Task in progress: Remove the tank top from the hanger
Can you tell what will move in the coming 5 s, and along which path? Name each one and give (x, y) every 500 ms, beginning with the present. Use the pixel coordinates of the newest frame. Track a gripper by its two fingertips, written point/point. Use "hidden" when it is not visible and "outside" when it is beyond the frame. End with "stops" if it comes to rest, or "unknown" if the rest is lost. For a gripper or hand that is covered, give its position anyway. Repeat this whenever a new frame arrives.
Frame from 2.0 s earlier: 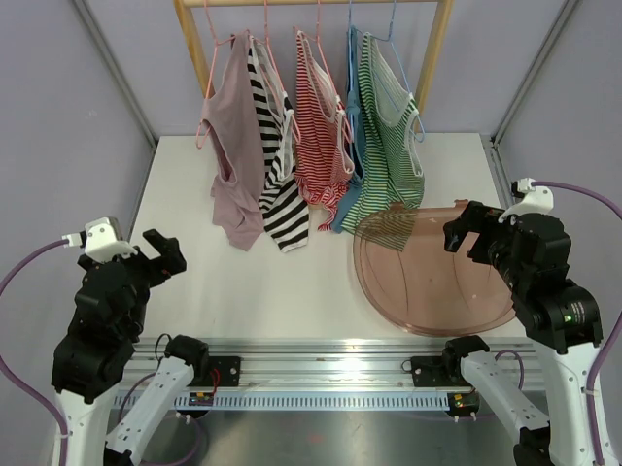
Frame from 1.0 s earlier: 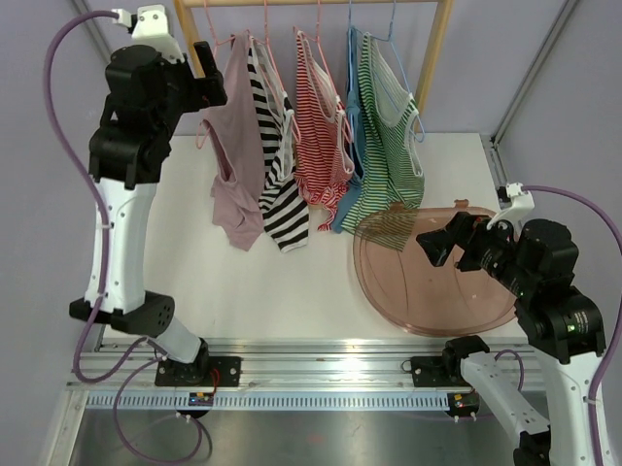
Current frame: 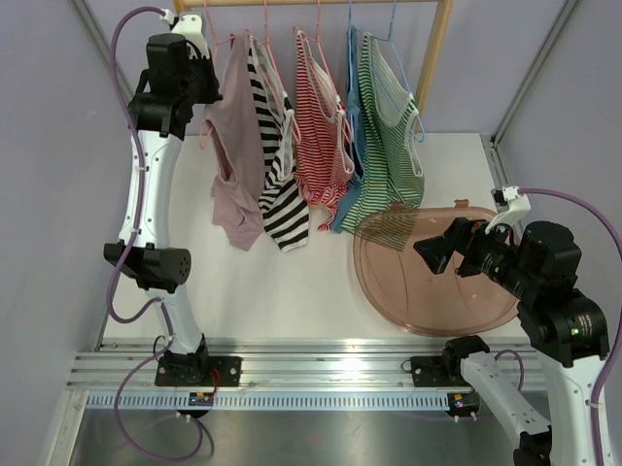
mauve tank top: (236, 151) (232, 148) (209, 151) (210, 207) (242, 266) (250, 278) (258, 289) (260, 284) (260, 275) (291, 278) (315, 293)
pink wire hanger: (220, 75) (213, 68) (184, 81) (190, 149) (233, 226) (242, 237) (250, 248) (252, 242) (258, 204) (256, 119) (188, 116)
robot's left gripper: (215, 83)/(217, 83) (212, 72)/(213, 72) (177, 76)/(178, 75) (168, 168)/(169, 168) (239, 253)/(240, 253) (251, 264)/(251, 264) (253, 259)/(253, 259) (250, 259)/(251, 259) (245, 241)/(245, 241) (250, 153)/(250, 154) (190, 151)/(190, 151)
robot's right gripper: (416, 243)/(448, 239) (415, 243)/(446, 240) (413, 242)/(443, 236) (406, 228)/(430, 217) (351, 220)/(364, 219) (297, 238)/(322, 236) (310, 227)/(323, 227) (335, 206)/(335, 206) (329, 210)/(329, 210) (306, 193)/(306, 193) (296, 232)/(296, 232)

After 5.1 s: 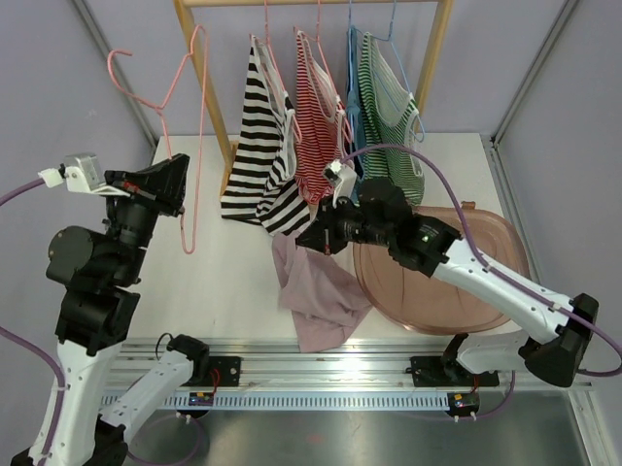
mauve tank top: (319, 295) (320, 296) (320, 296) (320, 296) (320, 296) (320, 296) (319, 295) (337, 240) (386, 222) (421, 271) (416, 273)
pink wire hanger: (176, 118) (190, 110) (204, 95) (219, 80) (237, 68) stops
robot's left gripper: (186, 154)/(187, 154) (206, 141)/(206, 141) (215, 79)/(216, 79) (223, 75)/(224, 74) (196, 93)/(233, 84) (160, 153)/(199, 143) (144, 187)/(187, 178) (147, 192)/(190, 184) (154, 183)/(197, 178) (189, 126)/(227, 125) (242, 92)/(285, 89)
robot's right gripper: (298, 240)/(298, 240) (302, 249)/(332, 239) (308, 259)/(336, 249) (302, 275)/(327, 263) (297, 294)/(326, 278) (305, 304)/(315, 298) (312, 288)/(312, 288) (330, 215)/(330, 215) (424, 167)/(424, 166) (410, 233)/(449, 233) (417, 228)/(459, 232)

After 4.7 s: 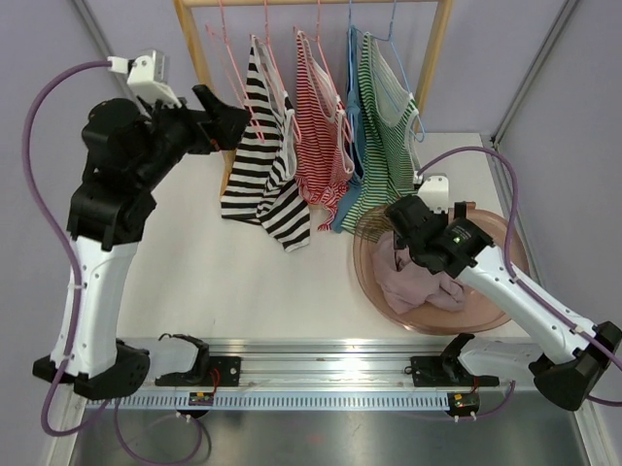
black and white striped tank top: (268, 163) (268, 163) (268, 163) (268, 163) (267, 162) (266, 161) (266, 157) (264, 168) (255, 224) (251, 266) (259, 268)
pink wire hanger: (273, 77) (273, 77) (273, 77) (272, 77) (270, 75) (267, 72) (259, 68) (247, 89) (231, 170) (229, 226) (235, 239)
robot's left gripper: (212, 114)/(249, 112) (246, 84)/(288, 81) (258, 79)/(288, 77) (269, 83)/(283, 83) (260, 74)/(274, 73) (267, 72)/(269, 72) (267, 65)/(267, 65) (253, 63)/(253, 63) (219, 179)/(219, 179) (234, 238)/(234, 238) (236, 239)/(236, 239)
robot's right gripper: (410, 233)/(451, 234) (415, 230)/(455, 233) (400, 241)/(439, 241) (399, 243)/(438, 242) (393, 245)/(431, 242) (386, 248)/(423, 244) (386, 248)/(422, 243) (384, 244)/(420, 240) (338, 225)/(363, 216) (286, 205)/(310, 193) (299, 194)/(299, 194)

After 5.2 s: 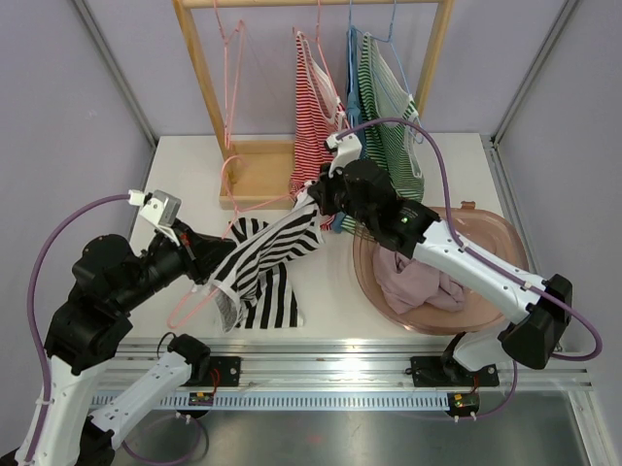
black and white striped tank top: (264, 264) (264, 262) (273, 257) (272, 264) (282, 273) (304, 282) stops
pink wire hanger: (236, 239) (239, 236) (250, 230) (247, 192) (242, 145) (236, 90) (235, 76) (235, 64) (243, 60) (241, 57) (245, 62)
robot's left gripper: (236, 242)/(236, 242) (239, 239)/(240, 239) (244, 232)/(245, 232) (239, 234)/(239, 234) (249, 151)/(249, 151) (239, 119)/(240, 119) (246, 99)/(246, 99) (241, 70)/(242, 70) (250, 69)/(250, 69) (244, 61)/(245, 61) (251, 67)/(251, 67)
robot's right gripper: (313, 189)/(313, 189) (316, 186)/(316, 186) (333, 185)/(333, 185) (341, 188)/(341, 188) (305, 210)/(305, 210) (296, 249)/(297, 248) (293, 261)/(320, 249) (299, 275)/(325, 264) (301, 280)/(327, 269) (298, 285)/(324, 274) (299, 288)/(325, 278)

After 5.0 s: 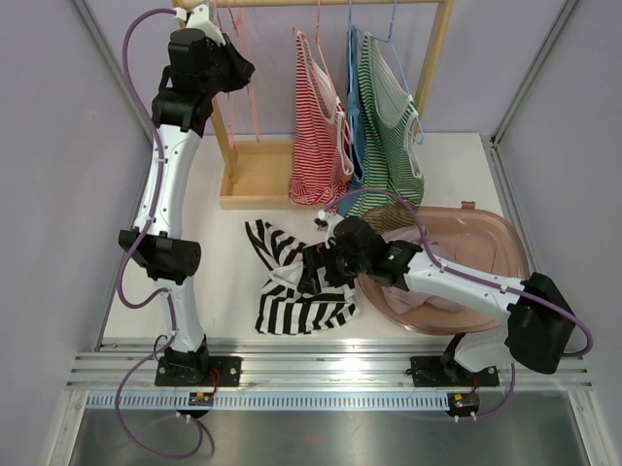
black and white striped tank top: (302, 285) (302, 285) (302, 285) (301, 284) (296, 283) (321, 255) (391, 244) (453, 275) stops
robot's left gripper: (251, 67)/(252, 67) (249, 77)/(255, 75) (227, 76)/(260, 66) (191, 109)/(228, 103) (150, 182)/(189, 174) (152, 204)/(192, 197) (192, 187)/(225, 190) (188, 149)/(222, 150) (248, 113)/(287, 111) (292, 79)/(331, 71) (304, 81)/(325, 77)
robot's right gripper: (299, 288)/(325, 278) (301, 291)/(325, 281) (302, 291)/(327, 280) (289, 295)/(316, 278) (297, 293)/(297, 293) (301, 248)/(301, 248) (426, 223)/(426, 223) (426, 246)/(465, 247) (420, 223)/(459, 228) (403, 242)/(433, 236) (394, 260)/(420, 249)

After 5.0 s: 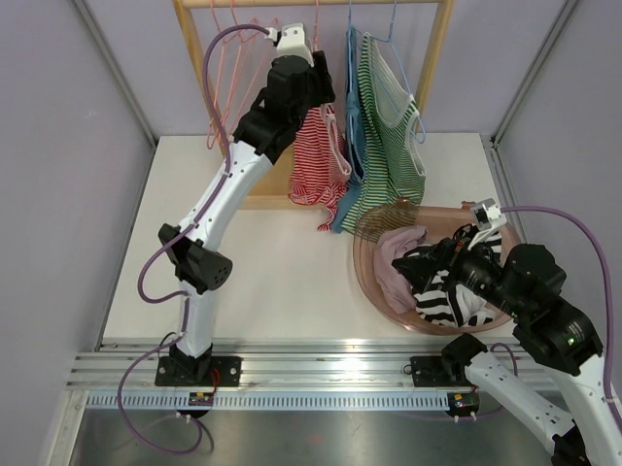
red and white striped tank top: (320, 142) (317, 138) (298, 142) (266, 144) (239, 221) (247, 280) (249, 280) (254, 275) (256, 274) (256, 276) (248, 287)
pink wire hanger: (319, 75) (304, 66) (281, 59) (247, 64) (218, 157) (237, 223) (236, 230) (237, 232) stops
robot's left gripper: (305, 82)/(327, 78) (300, 72)/(301, 72) (285, 59)/(285, 59) (249, 47)/(250, 47) (215, 151)/(216, 151) (236, 225)/(237, 225) (232, 235)/(233, 235) stops
robot's right gripper: (394, 259)/(419, 248) (393, 261)/(418, 250) (391, 259)/(416, 247) (387, 249)/(414, 239) (356, 219)/(378, 209) (275, 212)/(298, 200) (285, 195)/(295, 191) (302, 191)/(304, 190) (313, 186)/(315, 186) (321, 190)/(328, 189) (316, 192)/(323, 191)

